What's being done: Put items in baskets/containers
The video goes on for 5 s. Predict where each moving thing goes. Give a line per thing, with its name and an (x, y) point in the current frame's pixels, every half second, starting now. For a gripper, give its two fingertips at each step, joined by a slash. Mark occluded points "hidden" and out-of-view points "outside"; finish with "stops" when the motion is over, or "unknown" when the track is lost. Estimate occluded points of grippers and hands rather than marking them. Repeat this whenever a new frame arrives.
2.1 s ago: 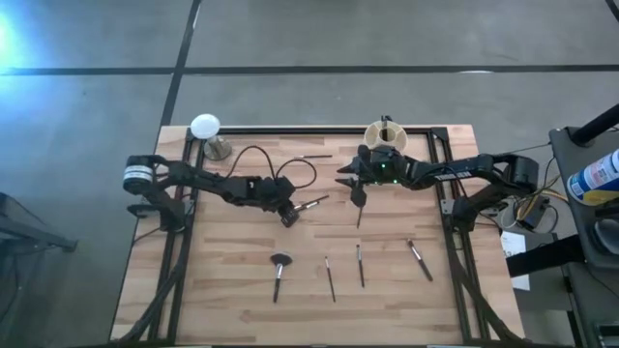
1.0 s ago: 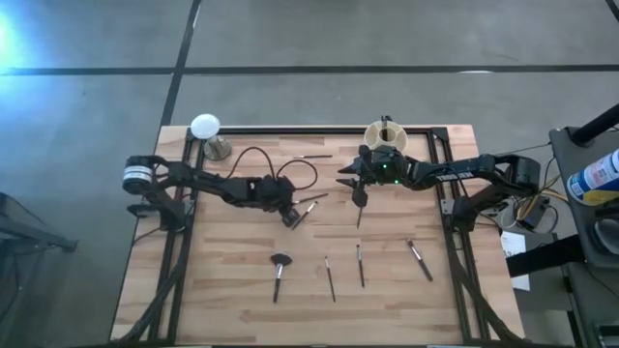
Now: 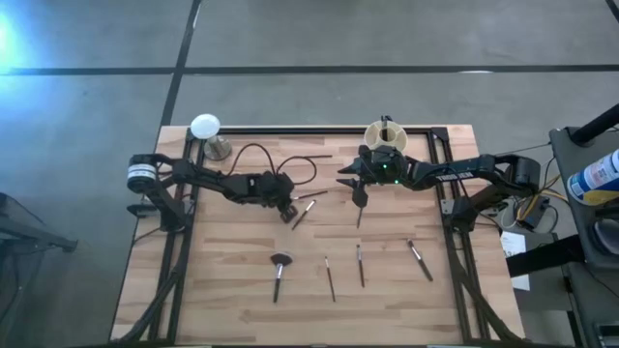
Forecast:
robot's right gripper: (337, 180)/(338, 173) (337, 180)/(338, 173) (337, 180)/(338, 173) (337, 180)/(337, 174) (327, 183)/(327, 182) (318, 189)/(318, 184) (318, 190)/(318, 183) (318, 189)/(318, 184) (320, 190)/(320, 183) (316, 187)/(315, 180) (311, 194)/(310, 188)

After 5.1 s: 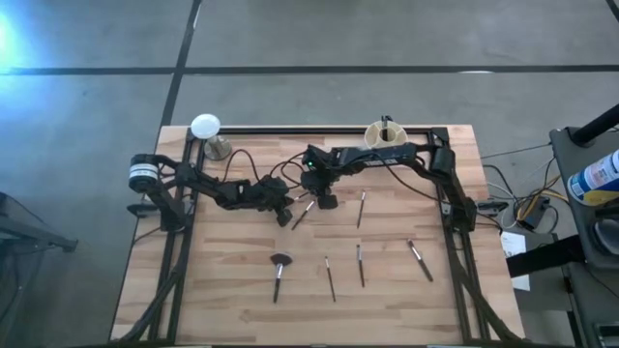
thin pink-tipped makeup brush: (309, 191) (309, 195) (311, 173) (315, 172) (314, 173) (315, 173) (320, 171) (321, 171) (321, 170) (322, 170) (333, 165)
robot's left gripper: (291, 205)/(291, 205) (291, 200)/(292, 201) (289, 178)/(291, 181) (304, 165)/(306, 168) (306, 164)/(307, 167) (308, 160)/(308, 161) (321, 164)/(322, 164) (321, 162)/(321, 163) (321, 161)/(321, 162) (322, 162)/(322, 162) (315, 152)/(317, 157)
robot's right gripper: (311, 194)/(310, 189) (314, 193)/(314, 193) (317, 177)/(317, 177) (311, 174)/(311, 174) (310, 176)/(310, 175) (318, 178)/(318, 173) (320, 174)/(321, 166) (319, 168)/(319, 168) (319, 170)/(320, 168) (319, 171)/(319, 169) (329, 163)/(329, 163)

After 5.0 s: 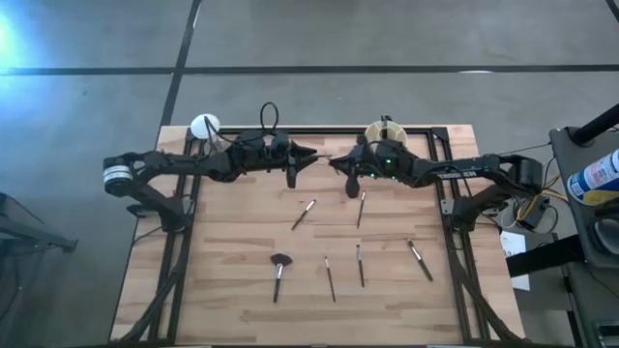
thin pink-tipped makeup brush: (333, 165) (376, 144) (394, 136) (390, 137) (389, 140) (391, 142) stops
robot's left gripper: (315, 152)/(317, 157) (304, 157)/(306, 163) (303, 159)/(305, 164) (303, 159)/(304, 164) (303, 160)/(304, 164) (303, 160)/(304, 164) (303, 161)/(304, 165) (303, 163)/(304, 167) (301, 165)/(302, 165) (295, 159)/(296, 159) (297, 158)/(299, 161)
robot's right gripper: (329, 163)/(329, 163) (379, 138)/(379, 137) (395, 133)/(395, 133) (388, 134)/(388, 133) (387, 134)/(389, 133) (394, 132)/(394, 132) (396, 133)/(397, 133) (396, 133)/(400, 132) (397, 139)/(397, 139) (393, 145)/(394, 145) (390, 148)/(390, 148)

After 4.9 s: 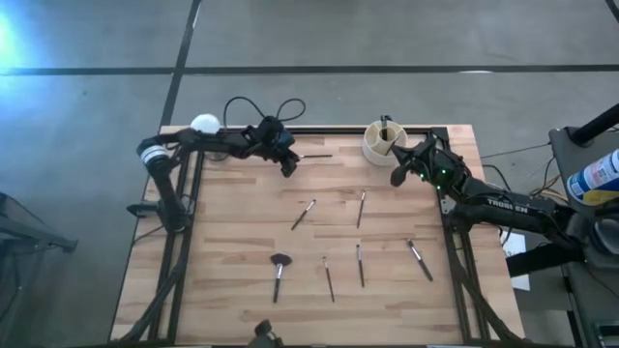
slender black makeup brush: (313, 157) (313, 157) (310, 155) (309, 158) (313, 165) (317, 172) (324, 171) (334, 164) (369, 143) (389, 130) (387, 131)
robot's left gripper: (297, 157)/(299, 161) (294, 154)/(296, 158) (294, 159)/(295, 160) (290, 162)/(290, 162) (298, 167)/(298, 167) (305, 173)/(305, 173) (306, 174)/(306, 174) (308, 168)/(308, 169) (312, 159)/(312, 160) (309, 162)/(309, 164) (308, 165)/(309, 166)
robot's right gripper: (391, 147)/(391, 147) (388, 149)/(388, 149) (388, 149)/(388, 149) (379, 154)/(379, 154) (351, 168)/(352, 165) (327, 179)/(330, 171) (311, 180)/(312, 172) (319, 171)/(319, 171) (371, 135)/(372, 135) (390, 124)/(390, 124) (387, 126)/(387, 126)

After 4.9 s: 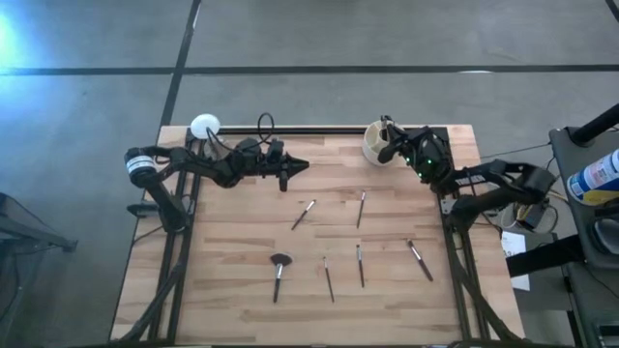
black and silver eyeshadow brush: (304, 215) (304, 215) (304, 215) (304, 215) (304, 215) (304, 215) (304, 215) (304, 215) (299, 211) (302, 204) (312, 195)
robot's left gripper: (309, 164)/(309, 165) (308, 165)/(308, 167) (308, 165)/(309, 167) (308, 165)/(309, 167) (309, 169)/(310, 171) (311, 192)/(312, 193) (307, 193)/(313, 198) (310, 196)/(317, 202) (309, 198)/(312, 201) (314, 186)/(314, 186) (311, 169)/(311, 169)
robot's right gripper: (387, 125)/(388, 125) (389, 128)/(389, 128) (388, 130)/(390, 129) (394, 130)/(394, 130) (399, 130)/(399, 130) (395, 133)/(395, 133) (394, 136)/(394, 136) (394, 137)/(394, 137) (394, 137)/(394, 137) (392, 131)/(392, 131) (373, 151)/(373, 151)

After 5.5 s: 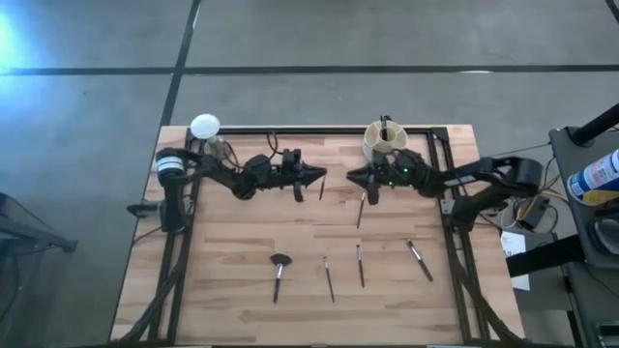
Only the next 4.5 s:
black and silver eyeshadow brush: (323, 185) (327, 180) (326, 176) (334, 167) (343, 157) (363, 143) (384, 129) stops
robot's left gripper: (326, 170)/(326, 170) (330, 165)/(330, 165) (329, 162)/(329, 162) (329, 162)/(329, 162) (324, 155)/(324, 157) (321, 159)/(322, 162) (322, 162)/(322, 164) (321, 177)/(321, 178) (291, 202)/(291, 202) (273, 251)/(282, 253)
robot's right gripper: (347, 176)/(347, 174) (331, 180)/(332, 172) (327, 175)/(327, 168) (320, 171)/(320, 167) (331, 156)/(331, 156) (378, 114)/(379, 113) (383, 118)/(385, 116) (389, 127)/(392, 125) (390, 153)/(390, 153) (393, 152)/(393, 152)

